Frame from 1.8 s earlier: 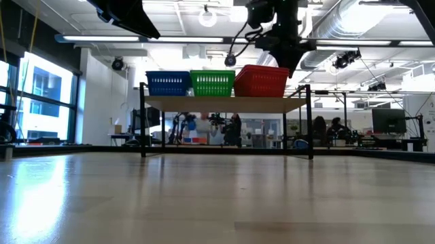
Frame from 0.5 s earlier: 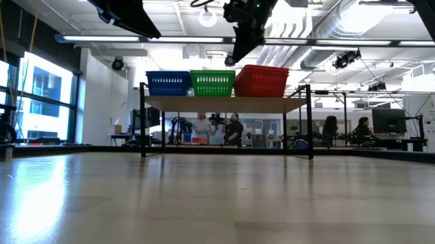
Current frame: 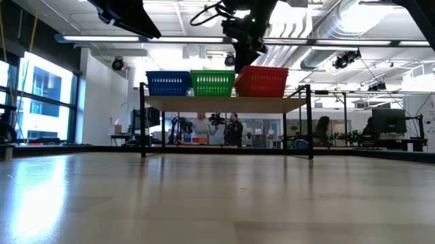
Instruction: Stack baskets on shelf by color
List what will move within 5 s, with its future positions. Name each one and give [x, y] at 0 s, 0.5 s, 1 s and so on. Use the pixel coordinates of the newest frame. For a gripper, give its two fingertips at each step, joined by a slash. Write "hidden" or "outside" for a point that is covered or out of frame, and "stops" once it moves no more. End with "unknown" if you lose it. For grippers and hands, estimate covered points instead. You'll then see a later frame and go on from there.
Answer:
robot's left gripper: [154, 30]/[161, 30] [154, 30]/[161, 30] [154, 30]/[161, 30] [148, 33]/[151, 30] [96, 42]/[83, 32] [7, 29]/outside outside outside outside outside outside
robot's right gripper: [236, 73]/[238, 74] [242, 76]/[244, 76] [243, 72]/[246, 72] [245, 52]/[247, 54] [256, 53]/[257, 55] [258, 68]/[259, 69] [245, 55]/[247, 58] [243, 51]/[245, 55] [244, 48]/[245, 52] [245, 43]/[246, 47] [244, 42]/[245, 46]

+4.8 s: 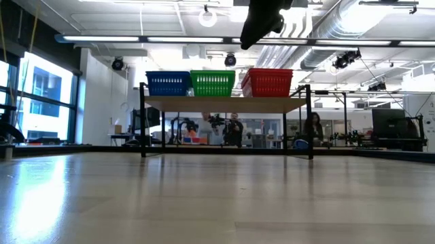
green plastic basket: hidden hidden hidden [48, 96] [96, 83] [121, 79] [134, 80] [143, 80] [150, 79] [156, 79] [164, 82]
robot's left gripper: outside outside outside [50, 69]/[50, 69] [99, 60]/[99, 60] [118, 57]/[118, 57] [127, 59]/[127, 59] [136, 60]/[136, 60] [145, 55]/[145, 55] [144, 55]/[146, 54] [135, 63]/[144, 64]
robot's right gripper: [245, 43]/[246, 47] [242, 36]/[242, 41] [236, 23]/[238, 34] [218, 21]/[227, 36] [208, 16]/[219, 29] [186, 28]/[200, 40] [182, 47]/[197, 57] [175, 50]/[191, 61] [183, 62]/[190, 67] [190, 71]/[190, 71] [192, 74]/[192, 74]

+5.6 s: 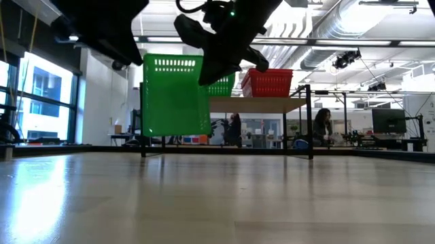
green plastic basket: [213, 83] [213, 83] [213, 83] [213, 83] [213, 83] [213, 83] [213, 83] [213, 83] [217, 83] [222, 83] [224, 83]
green plastic basket: [177, 95] [189, 90] [199, 60] [215, 28] [222, 12] [218, 28] [215, 44] [219, 54] [221, 61] [226, 61] [227, 62]
robot's left gripper: [132, 57]/[142, 57] [130, 40]/[139, 40] [122, 35]/[131, 35] [127, 46]/[136, 50] [127, 52]/[135, 58] [126, 53]/[134, 59] [125, 55]/[133, 61] stops
robot's right gripper: [202, 83]/[202, 83] [210, 79]/[210, 79] [220, 54]/[220, 54] [235, 20]/[235, 20] [243, 0]/[243, 0] [233, 16]/[233, 16] [231, 44]/[231, 44] [233, 54]/[233, 54] [238, 62]/[238, 62] stops

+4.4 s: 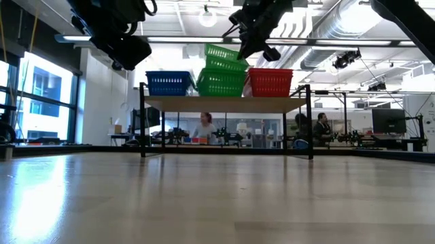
green plastic basket: [226, 61] [227, 62] [227, 66] [226, 79] stops
robot's left gripper: [124, 56]/[132, 62] [124, 56]/[132, 62] [124, 56]/[132, 62] [125, 55]/[132, 62] [145, 28]/[153, 34] [178, 41]/[187, 40] [197, 34]/[206, 29] [202, 24]/[211, 18] [200, 47]/[210, 44] [202, 61]/[212, 58] [200, 64]/[207, 62]
robot's right gripper: [239, 61]/[239, 61] [240, 62]/[240, 62] [240, 62]/[240, 62] [237, 56]/[242, 61] [246, 42]/[250, 47] [259, 30]/[262, 33] [264, 32]/[267, 34] [268, 33]/[270, 35] [270, 36]/[273, 38] stops

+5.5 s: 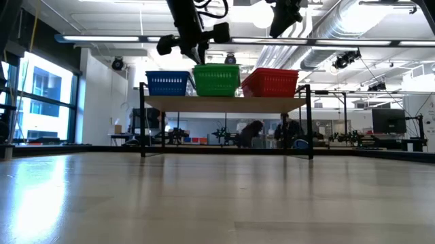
green plastic basket: [217, 77] [224, 73] [224, 72] [225, 72] [220, 74] [219, 79] stops
robot's left gripper: [201, 61]/[202, 61] [209, 56]/[209, 56] [210, 55]/[211, 55] [210, 61]/[210, 61] [205, 63]/[206, 62] [205, 61]/[210, 59] [214, 43]/[218, 40] [220, 53]/[223, 51] [224, 65]/[227, 63] [224, 68]/[227, 67] [229, 65]/[232, 64]
robot's right gripper: [271, 37]/[273, 38] [271, 37]/[274, 39] [271, 37]/[274, 39] [271, 37]/[274, 39] [272, 37]/[274, 39] [272, 37]/[274, 39] [277, 39]/[279, 41] [288, 55]/[290, 57] [309, 56]/[312, 59] [332, 59]/[337, 62] [331, 53]/[335, 58]

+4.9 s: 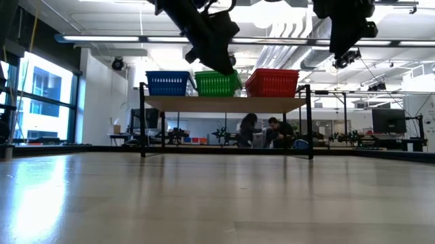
robot's left gripper: [230, 68]/[233, 67] [224, 45]/[227, 45] [225, 63]/[228, 62] [229, 72]/[233, 71] [235, 66]/[238, 65] [238, 63]/[241, 63] [225, 48]/[228, 46] [215, 52]/[217, 51] [218, 48]/[220, 47] [219, 45]/[222, 43] [207, 51]/[210, 49]
robot's right gripper: [332, 54]/[336, 59] [329, 54]/[333, 58] [328, 54]/[332, 58] [328, 54]/[332, 58] [328, 54]/[332, 58] [328, 54]/[332, 58] [348, 51]/[354, 57] [404, 61]/[412, 66] outside outside outside

